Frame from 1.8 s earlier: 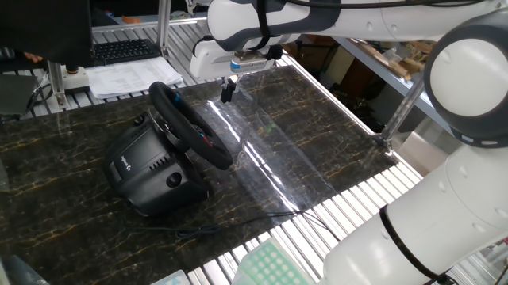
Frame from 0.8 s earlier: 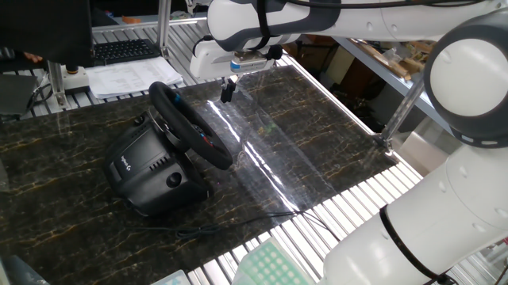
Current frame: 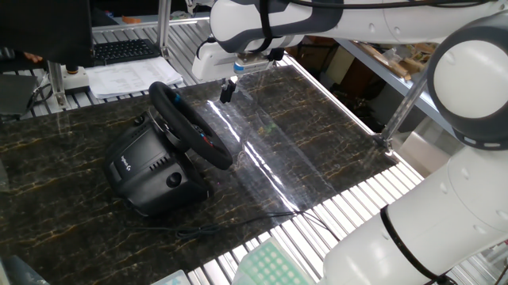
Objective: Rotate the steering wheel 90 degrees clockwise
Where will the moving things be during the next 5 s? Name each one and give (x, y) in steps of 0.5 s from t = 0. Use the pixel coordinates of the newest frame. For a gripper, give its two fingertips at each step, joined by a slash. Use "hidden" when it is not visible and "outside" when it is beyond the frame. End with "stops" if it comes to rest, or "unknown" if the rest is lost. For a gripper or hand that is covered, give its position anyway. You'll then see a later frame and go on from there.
gripper: (224, 101)/(224, 101) (224, 101)/(224, 101) (224, 101)/(224, 101) (224, 101)/(224, 101) (224, 101)/(224, 101) (224, 102)/(224, 102) (224, 111)/(224, 111) (223, 125)/(223, 125) (222, 133)/(222, 133) (222, 137)/(222, 137) (222, 143)/(222, 143)

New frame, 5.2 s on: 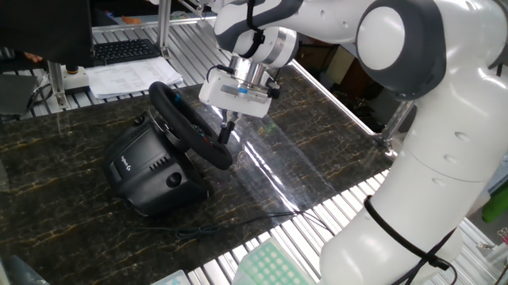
gripper: (221, 144)/(221, 144) (221, 146)/(221, 146) (218, 150)/(218, 150) (214, 154)/(214, 154) (211, 156)/(211, 156) (208, 157)/(208, 157) (207, 155)/(207, 155) (206, 153)/(206, 153) (202, 151)/(202, 151) (200, 151)/(200, 151) (196, 146)/(196, 146)

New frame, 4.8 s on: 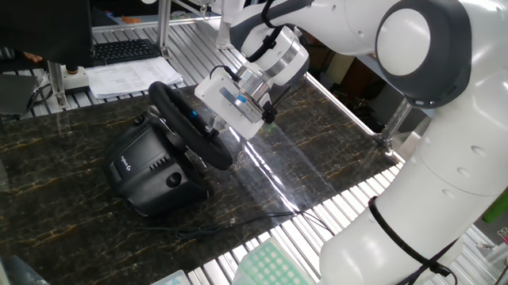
gripper: (198, 148)/(198, 148) (196, 146)/(196, 146) (190, 138)/(190, 138) (186, 132)/(186, 132) (182, 128)/(182, 128) (178, 124)/(178, 124) (177, 123)/(177, 123) (177, 124)/(177, 124) (175, 123)/(175, 123) (173, 118)/(173, 118) (176, 115)/(176, 115)

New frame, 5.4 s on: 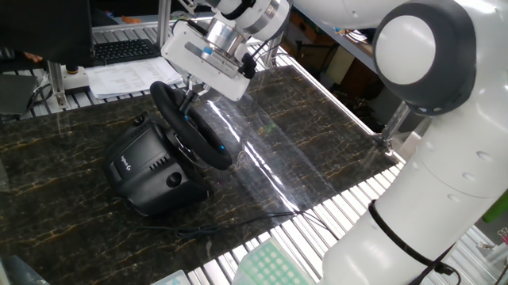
gripper: (180, 114)/(180, 114) (188, 123)/(188, 123) (189, 121)/(189, 121) (194, 111)/(194, 111) (204, 100)/(204, 100) (217, 88)/(217, 88) (232, 83)/(232, 83) (233, 84)/(233, 84) (234, 85)/(234, 85) (233, 84)/(233, 84) (238, 81)/(238, 81)

